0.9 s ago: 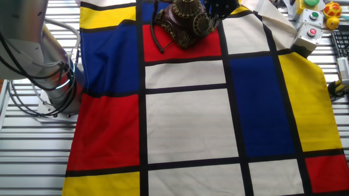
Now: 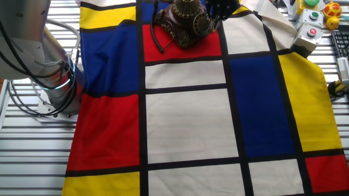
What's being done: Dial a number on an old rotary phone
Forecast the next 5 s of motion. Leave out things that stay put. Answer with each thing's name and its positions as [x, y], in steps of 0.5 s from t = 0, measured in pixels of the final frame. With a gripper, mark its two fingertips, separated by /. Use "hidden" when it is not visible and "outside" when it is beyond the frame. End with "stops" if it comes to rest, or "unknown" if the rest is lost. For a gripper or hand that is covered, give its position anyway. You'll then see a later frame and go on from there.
wooden stick: [211, 23] [211, 24] [212, 24] [212, 25] [213, 25] [213, 26] [213, 27] [214, 28] [214, 29] stops
black robot gripper: [211, 27]/[215, 28] [211, 27]/[215, 28] [212, 27]/[215, 28] [212, 27]/[216, 29] [212, 28]/[216, 29] [213, 29]/[217, 30] [213, 30]/[217, 31] [213, 31]/[217, 32] [213, 32]/[217, 33] stops

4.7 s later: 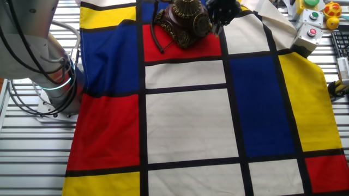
wooden stick: [214, 30] [214, 32] [215, 33] [216, 34] [216, 36] [214, 45] [212, 53] [211, 60] [208, 70] [210, 72] [211, 72]
black robot gripper: [213, 33]/[218, 34] [214, 34]/[218, 35] [214, 35]/[218, 36] [214, 37]/[219, 38] [214, 39]/[218, 40] [211, 47]/[216, 48] [209, 55]/[214, 55] [208, 62]/[213, 62] [205, 64]/[216, 63] [209, 58]/[217, 57] [213, 53]/[217, 53]

